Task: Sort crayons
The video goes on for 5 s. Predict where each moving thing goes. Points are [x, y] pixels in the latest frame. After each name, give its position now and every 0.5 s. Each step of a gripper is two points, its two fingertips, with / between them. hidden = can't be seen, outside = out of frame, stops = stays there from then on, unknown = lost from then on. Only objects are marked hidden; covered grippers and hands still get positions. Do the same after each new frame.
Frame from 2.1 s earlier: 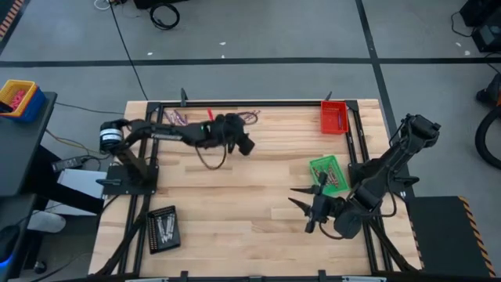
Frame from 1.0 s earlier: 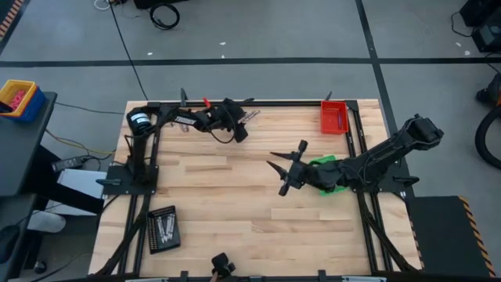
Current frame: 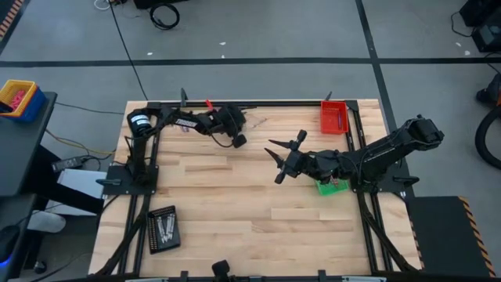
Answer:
brown crayon: [244, 127] [248, 139] [248, 141] [248, 141] [248, 141] hidden hidden hidden hidden [250, 150] [249, 154]
white crayon: [260, 123] [266, 132] [271, 138] [275, 144] stops
robot's left gripper: [242, 126]/[242, 126] [243, 138]/[244, 139] [249, 134]/[249, 141] [254, 133]/[253, 139] [251, 138]/[248, 144] [247, 140]/[246, 146] [237, 145]/[236, 151] [235, 150]/[235, 155] [236, 150]/[236, 150] [246, 140]/[246, 141] [249, 157]/[249, 158]
robot's right gripper: [265, 148]/[269, 140] [265, 145]/[269, 138] [265, 144]/[268, 137] [264, 145]/[267, 137] [264, 144]/[268, 137] [264, 144]/[268, 137] [264, 145]/[268, 137] [267, 146]/[271, 139] [267, 150]/[271, 142] [263, 154]/[266, 146] [246, 168]/[247, 155]

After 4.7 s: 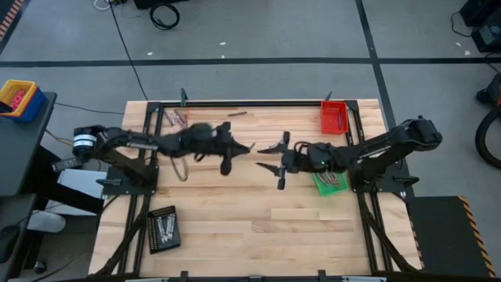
brown crayon: [250, 150] [248, 157] [247, 160] [246, 160] [268, 157] hidden hidden [324, 176] stops
robot's left gripper: [250, 149]/[250, 149] [249, 159]/[249, 159] [249, 160]/[249, 161] [249, 161]/[249, 163] [236, 160]/[235, 170] [233, 156]/[234, 167] [233, 156]/[234, 167] [234, 155]/[235, 166] [230, 160]/[230, 171] stops
robot's right gripper: [256, 163]/[258, 152] [247, 172]/[248, 158] [245, 165]/[248, 153] [243, 159]/[243, 157] [266, 155]/[267, 154] [317, 174]/[319, 173] [324, 181]/[329, 178] [277, 153]/[279, 145] [275, 152]/[274, 145] [281, 146]/[279, 140] [282, 145]/[281, 143]

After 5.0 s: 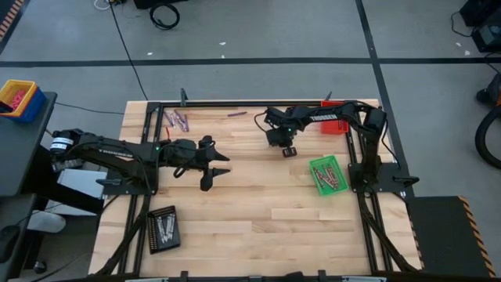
white crayon: [275, 144] hidden hidden [253, 159] [253, 159] [254, 160] hidden hidden [243, 172] stops
robot's left gripper: [230, 160]/[231, 170] [230, 160]/[231, 170] [234, 145]/[237, 155] [235, 153]/[236, 164] [214, 164]/[221, 170] [201, 166]/[209, 168] [215, 163]/[222, 167] [220, 170]/[228, 173] [233, 185]/[238, 193] [235, 180]/[234, 190] [237, 193]/[236, 198]
robot's right gripper: [282, 145]/[281, 143] [283, 145]/[283, 142] [278, 148]/[278, 147] [266, 141]/[266, 141] [254, 160]/[254, 160] [254, 168]/[254, 167] [257, 157]/[257, 156] [254, 162]/[254, 162] [253, 169]/[253, 168] [254, 173]/[254, 173] [254, 176]/[255, 176]

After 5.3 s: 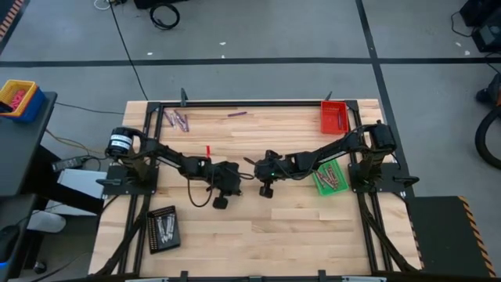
white crayon: [240, 175] hidden hidden hidden hidden hidden [169, 224] stops
robot's left gripper: [238, 193]/[237, 193] [216, 187]/[216, 188] [174, 220]/[175, 221] [154, 222]/[155, 223] [162, 226]/[163, 226] [162, 224]/[167, 226] [168, 187]/[177, 190] [191, 124]/[199, 125] [180, 113]/[187, 112] [184, 120]/[191, 120] [185, 120]/[192, 120]

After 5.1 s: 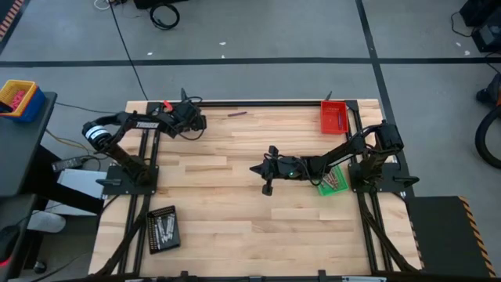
purple crayon: hidden hidden hidden [249, 159] [234, 183] [234, 182] [233, 181] [233, 180] [233, 179] hidden hidden
robot's left gripper: [186, 122]/[193, 122] [191, 126]/[196, 126] [205, 133]/[206, 133] [245, 159]/[246, 160] [234, 181]/[233, 183] [234, 180]/[234, 182] [233, 178]/[233, 180] [233, 177]/[233, 179] [234, 177]/[234, 179] [209, 165]/[214, 179] [206, 166]/[211, 180]
robot's right gripper: [250, 169]/[250, 169] [250, 169]/[250, 169] [250, 171]/[250, 171] [249, 175]/[249, 174] [249, 179]/[249, 168] [237, 183]/[237, 172] [236, 180]/[236, 179] [236, 182]/[236, 175] [233, 177]/[233, 176] [264, 127]/[265, 126] [317, 98]/[318, 98]

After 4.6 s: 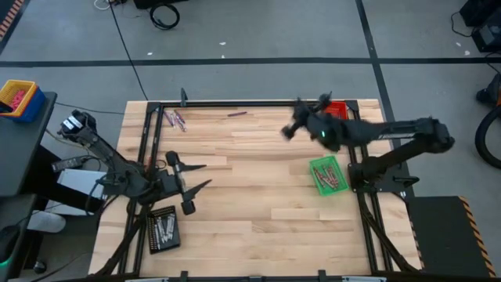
purple crayon: [237, 114] [237, 114] [237, 114] [237, 114] [237, 114] [237, 114] [237, 114] [238, 116] [241, 118] [245, 127] [247, 137]
robot's left gripper: [206, 165]/[211, 179] [206, 166]/[211, 180] [207, 167]/[211, 180] [216, 159]/[220, 171] [231, 124]/[235, 130] [230, 104]/[236, 113] [233, 109]/[237, 118] [233, 115]/[235, 120] [230, 123]/[231, 124] [245, 121]/[245, 122] [248, 148]/[249, 149]
robot's right gripper: [286, 106]/[287, 105] [320, 98]/[322, 98] [328, 111]/[329, 111] [325, 110]/[332, 107] [281, 115]/[287, 109] [279, 119]/[285, 111] [280, 116]/[286, 109] [280, 116]/[286, 108] [279, 118]/[285, 110] [273, 139]/[276, 128] [254, 150]/[255, 139]

